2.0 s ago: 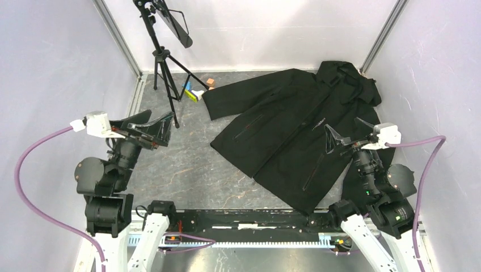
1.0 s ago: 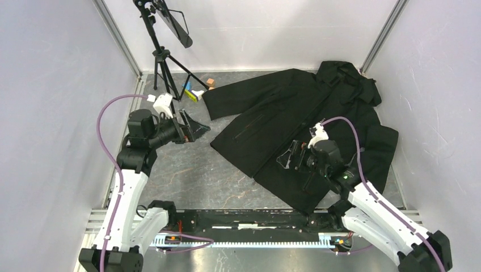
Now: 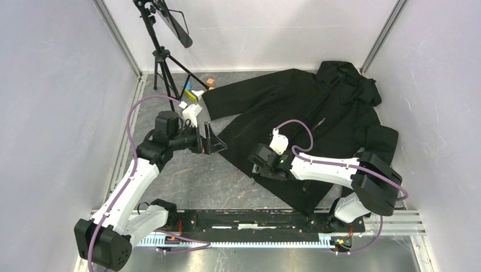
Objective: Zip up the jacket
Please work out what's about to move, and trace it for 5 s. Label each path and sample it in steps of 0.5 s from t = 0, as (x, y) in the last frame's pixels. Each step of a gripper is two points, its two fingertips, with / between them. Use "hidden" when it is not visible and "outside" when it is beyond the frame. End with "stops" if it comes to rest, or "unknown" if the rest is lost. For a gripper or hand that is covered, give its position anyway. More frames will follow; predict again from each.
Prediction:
robot's left gripper: (212, 144)/(226, 146) (212, 145)/(226, 147) (229, 159)/(239, 160) (255, 165)/(261, 165) (258, 166)/(265, 165) (261, 164)/(265, 164) (261, 168)/(265, 168) (258, 170)/(263, 170) (259, 171)/(262, 171) (260, 172)/(260, 172) (262, 174)/(262, 174)
robot's right gripper: (257, 167)/(270, 171) (261, 171)/(263, 172) (267, 175)/(267, 175) (266, 171)/(266, 171) (265, 162)/(265, 162) (264, 160)/(264, 160) (264, 162)/(264, 162) (265, 162)/(265, 162) (265, 162)/(265, 162) (264, 170)/(268, 169) (267, 174)/(276, 176)

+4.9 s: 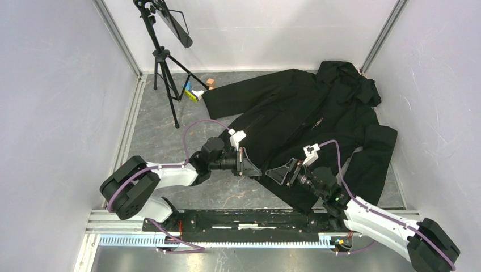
robot's left gripper: (261, 173)/(261, 173) (262, 176)/(262, 176) (263, 175)/(263, 175) (262, 168)/(262, 168) (264, 170)/(264, 170) (267, 171)/(267, 171) (268, 171)/(268, 171) (262, 172)/(269, 178) (259, 162)/(267, 163) (255, 155)/(267, 156) (249, 157)/(261, 161)
robot's right gripper: (266, 172)/(275, 173) (264, 175)/(270, 177) (266, 172)/(273, 174) (268, 171)/(278, 172) (267, 166)/(273, 168) (269, 164)/(273, 166) (271, 164)/(271, 164) (274, 157)/(274, 157) (274, 157)/(274, 157) (275, 164)/(275, 164) (284, 178)/(284, 178)

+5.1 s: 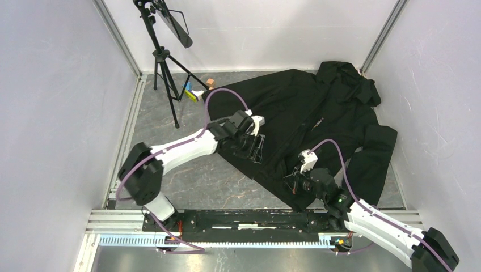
robot's left gripper: (251, 157)/(261, 161) (252, 157)/(264, 164) (253, 159)/(262, 164) (258, 160)/(260, 161) (262, 155)/(262, 155) (258, 144)/(258, 144) (252, 146)/(267, 151) (264, 154)/(272, 155) (271, 163)/(277, 163) (280, 161)/(280, 161) (285, 161)/(285, 161)
robot's right gripper: (284, 178)/(284, 178) (283, 178)/(283, 178) (282, 178)/(282, 178) (281, 179)/(281, 179) (276, 174)/(276, 174) (270, 170)/(270, 170) (270, 164)/(270, 164) (269, 167)/(269, 167) (270, 169)/(270, 169) (269, 171)/(271, 170) (268, 173)/(272, 169)

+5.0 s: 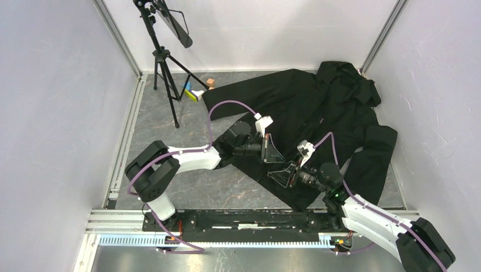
robot's left gripper: (285, 161)/(285, 161) (288, 157)/(288, 157) (289, 155)/(289, 155) (281, 157)/(287, 158) (250, 157)/(261, 161) (250, 161)/(264, 170) (252, 159)/(265, 169) (259, 164)/(261, 165) (259, 160)/(259, 160) (263, 150)/(263, 150) (264, 147)/(264, 147)
robot's right gripper: (268, 173)/(272, 167) (272, 168)/(275, 162) (276, 161)/(276, 161) (277, 163)/(277, 163) (282, 169)/(282, 169) (288, 172)/(288, 172) (288, 173)/(288, 173) (288, 175)/(288, 175) (287, 174)/(287, 174) (278, 167)/(278, 167) (275, 166)/(275, 166)

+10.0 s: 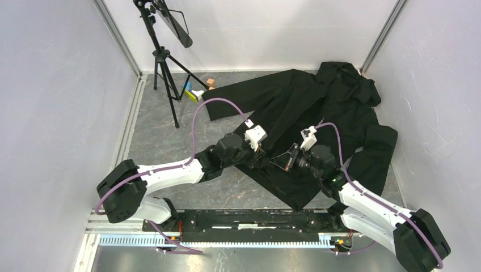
robot's left gripper: (265, 152)/(265, 152) (264, 147)/(272, 154) (254, 150)/(268, 156) (255, 153)/(267, 156) (260, 159)/(265, 161) (261, 163)/(261, 163) (263, 170)/(263, 170) (262, 174)/(262, 174) (258, 177)/(258, 177) stops
robot's right gripper: (272, 159)/(272, 159) (272, 159)/(272, 159) (271, 158)/(271, 158) (271, 159)/(271, 159) (271, 158)/(271, 158) (270, 159)/(270, 159) (273, 164)/(273, 164) (273, 169)/(273, 169) (275, 165)/(279, 164) (269, 168)/(281, 155) (262, 198)/(270, 179)

